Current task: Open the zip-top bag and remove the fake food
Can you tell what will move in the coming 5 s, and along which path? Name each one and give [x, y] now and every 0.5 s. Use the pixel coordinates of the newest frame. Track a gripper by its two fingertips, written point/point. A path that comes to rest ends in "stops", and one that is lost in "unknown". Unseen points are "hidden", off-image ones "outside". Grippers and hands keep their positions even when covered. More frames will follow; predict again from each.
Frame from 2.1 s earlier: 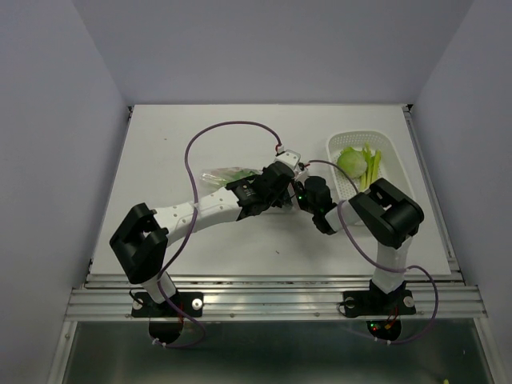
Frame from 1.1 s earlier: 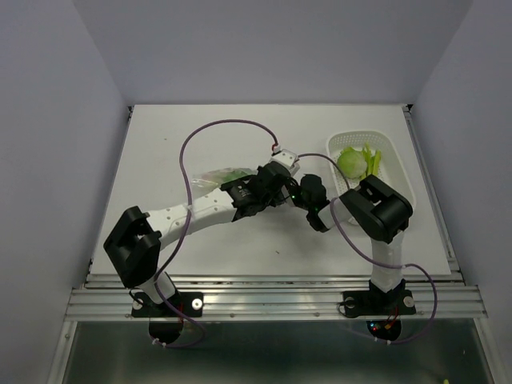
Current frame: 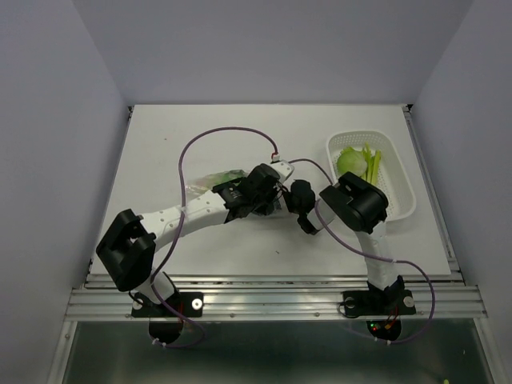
clear zip-top bag with pink dots: [238, 194] [240, 199] [246, 201] [248, 193] [257, 192] [266, 194] [271, 195] [274, 196] [274, 204] stops
green leafy fake lettuce: [240, 190] [244, 199] [250, 203] [252, 197] [257, 197] [263, 197] [268, 197] [272, 198] [275, 207] stops
robot's left gripper: [266, 200]/[266, 200] [275, 202]/[275, 202] [270, 200]/[270, 200] [265, 195]/[265, 195] [258, 189]/[258, 189] [259, 180]/[259, 180] [262, 180]/[262, 180] [243, 171]/[269, 179] [202, 167]/[227, 161] [218, 179]/[240, 170] [237, 186]/[238, 185]
robot's right gripper: [240, 207]/[245, 203] [237, 207]/[238, 206] [244, 210]/[244, 210] [252, 195]/[252, 195] [255, 196]/[255, 196] [263, 194]/[263, 194] [271, 197]/[271, 197] [269, 195]/[269, 195] [275, 210]/[275, 210] stops

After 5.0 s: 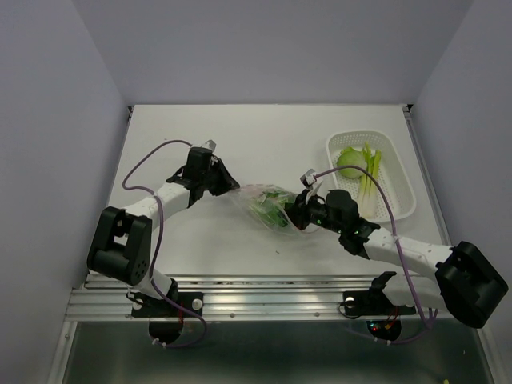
clear zip-top bag with pink dots: [272, 207] [267, 204] [260, 198] [255, 191] [252, 193] [253, 197] [253, 199] [251, 194] [252, 209] [245, 223] [238, 236]
green leafy fake lettuce: [274, 208] [273, 205] [274, 198] [277, 191] [299, 187] [322, 152] [348, 155] [374, 166] [373, 186] [370, 190] [366, 194]
robot's left gripper: [237, 186]/[238, 185] [228, 183]/[228, 183] [217, 186]/[217, 186] [207, 188]/[207, 188] [196, 188]/[196, 188] [196, 188]/[196, 188] [201, 163]/[201, 163] [209, 153]/[209, 153] [211, 168]/[211, 168] [191, 176]/[211, 169] [174, 178]/[196, 166]
robot's right gripper: [277, 212]/[277, 212] [280, 212]/[280, 212] [285, 205]/[285, 205] [296, 196]/[296, 196] [309, 178]/[309, 178] [325, 147]/[325, 147] [352, 144]/[352, 144] [374, 158]/[374, 158] [374, 173]/[374, 173] [356, 181]/[366, 185] [340, 189]/[364, 197]

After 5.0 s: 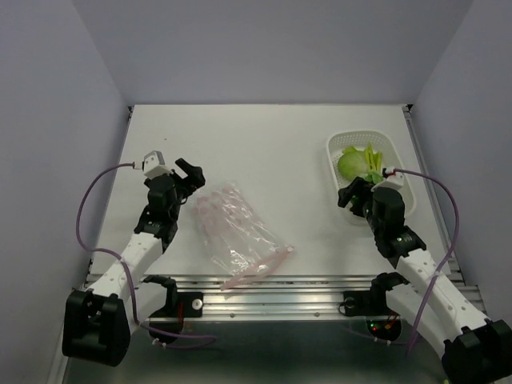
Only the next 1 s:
robot's right gripper: [342, 189]/[364, 196] [337, 191]/[360, 200] [360, 172]/[386, 185]

